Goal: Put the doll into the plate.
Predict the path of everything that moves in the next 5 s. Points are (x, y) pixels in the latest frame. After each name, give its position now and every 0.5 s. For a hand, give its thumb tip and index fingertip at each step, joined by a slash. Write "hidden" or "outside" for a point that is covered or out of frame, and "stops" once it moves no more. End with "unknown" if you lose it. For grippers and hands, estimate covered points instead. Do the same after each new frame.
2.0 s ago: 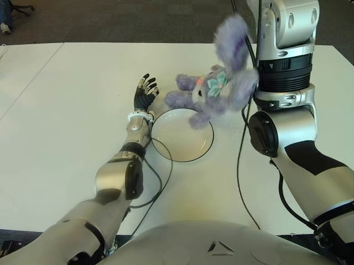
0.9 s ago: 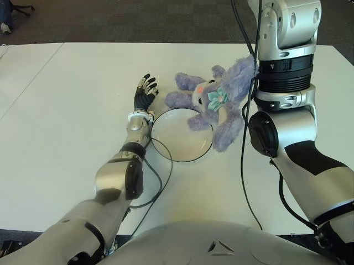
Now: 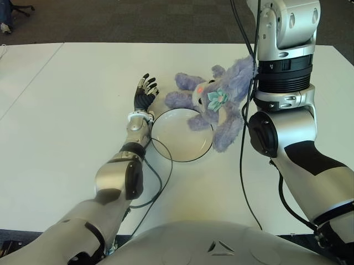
purple plush bunny doll: (213, 99) (214, 99) (216, 99) (220, 100) (222, 102) (222, 102) (222, 102) (222, 102) (213, 101) (206, 107) (201, 106)
left robot hand: (158, 91)/(148, 74) (157, 91)/(148, 74) (157, 91)/(148, 74) (158, 90)/(149, 73) (159, 90)/(149, 73) (164, 86)/(150, 73) stops
right robot hand: outside outside outside outside (240, 63)/(223, 25) (248, 82)/(230, 52) (252, 89)/(232, 57) (249, 98)/(227, 68) (245, 99)/(223, 67) (235, 102)/(216, 72) (227, 103)/(209, 71)

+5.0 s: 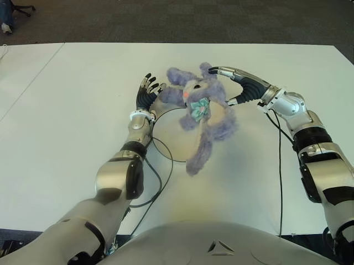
purple plush bunny doll: (201, 106) (189, 105) (184, 104) (182, 103) (181, 104) (179, 108) (178, 114) (179, 113) (181, 111) (185, 109) (188, 108)
right robot hand: (227, 103)/(209, 71) (215, 103)/(200, 71) (210, 102)/(198, 71) (210, 100)/(198, 71) (208, 101)/(197, 74) (206, 105)/(194, 78) (202, 105)/(188, 83) (202, 103)/(188, 83) (204, 102)/(191, 81) (211, 101)/(197, 78) (216, 99)/(201, 74)

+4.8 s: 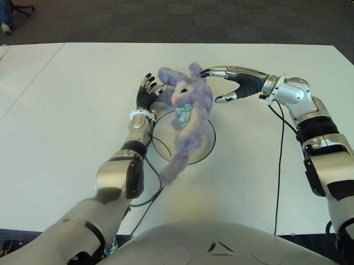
purple plush bunny doll: (188, 108) (188, 108) (189, 109) (189, 109) (190, 109) (187, 110) (183, 112) (178, 112) (172, 112) (167, 111) (161, 111)
left robot hand: (166, 86)/(150, 73) (166, 86)/(150, 73) (166, 86)/(150, 73) (166, 85)/(150, 73) (166, 85)/(149, 73) (166, 85)/(149, 73) (166, 84)/(149, 73) (165, 84)/(148, 73) (163, 84)/(148, 74) (161, 84)/(148, 74) (159, 84)/(147, 74)
right robot hand: (215, 100)/(201, 76) (218, 97)/(202, 71) (221, 94)/(202, 67) (223, 93)/(203, 66) (221, 102)/(203, 78) (215, 111)/(197, 84) (208, 118)/(191, 89) (200, 119)/(183, 90) (190, 117)/(174, 88) (180, 115)/(164, 87) (174, 111)/(161, 86)

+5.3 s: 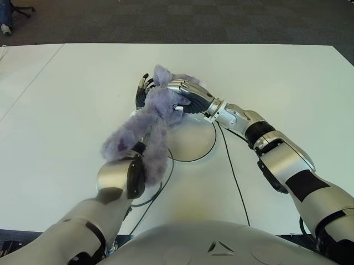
purple plush bunny doll: (159, 111) (174, 99) (175, 89) (177, 82) (178, 75) (181, 78) (187, 97) (192, 113) (193, 118) (192, 123) (192, 125)
right robot hand: (174, 107)/(165, 87) (191, 94)/(181, 72) (194, 86)/(185, 61) (197, 80)/(188, 52) (200, 74)/(192, 43) (204, 77)/(193, 44) (208, 93)/(192, 62) (212, 108)/(192, 78) (215, 116)/(195, 88) (215, 126)/(195, 101) (214, 131)/(194, 106)

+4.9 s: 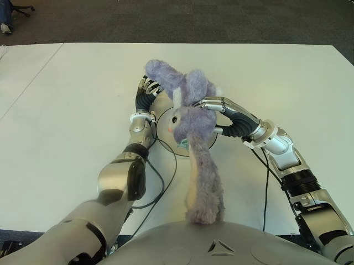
purple plush bunny doll: (192, 124) (191, 126) (191, 126) (189, 128) (186, 126) (188, 123) (192, 119) (197, 115) (203, 112) stops
white plate with dark rim: (187, 131) (187, 130) (186, 130) (187, 129) (188, 127) (188, 125) (190, 122) (192, 118) (194, 114) stops
right robot hand: (214, 130)/(194, 105) (213, 135)/(195, 112) (212, 136)/(194, 113) (207, 139)/(191, 118) (205, 144)/(188, 120) (211, 145)/(188, 117) (213, 138)/(186, 112) (217, 123)/(191, 103) (228, 98)/(200, 93) (250, 60)/(204, 68) (271, 37)/(225, 42)

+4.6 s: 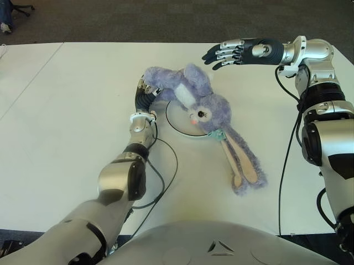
left robot hand: (160, 89)/(144, 75) (160, 89)/(144, 75) (160, 89)/(144, 75) (160, 89)/(144, 75) (160, 89)/(143, 75) (160, 89)/(143, 75) (158, 90)/(142, 74) (156, 90)/(141, 74) (154, 91)/(140, 73) stops
right robot hand: (254, 51)/(205, 62) (275, 33)/(230, 36) (296, 15)/(255, 10) (281, 21)/(261, 8) (242, 43)/(254, 22) (238, 70)/(251, 57) (238, 84)/(250, 74) (238, 85)/(252, 74) (232, 88)/(250, 75) (225, 91)/(250, 76) (225, 92)/(250, 76)

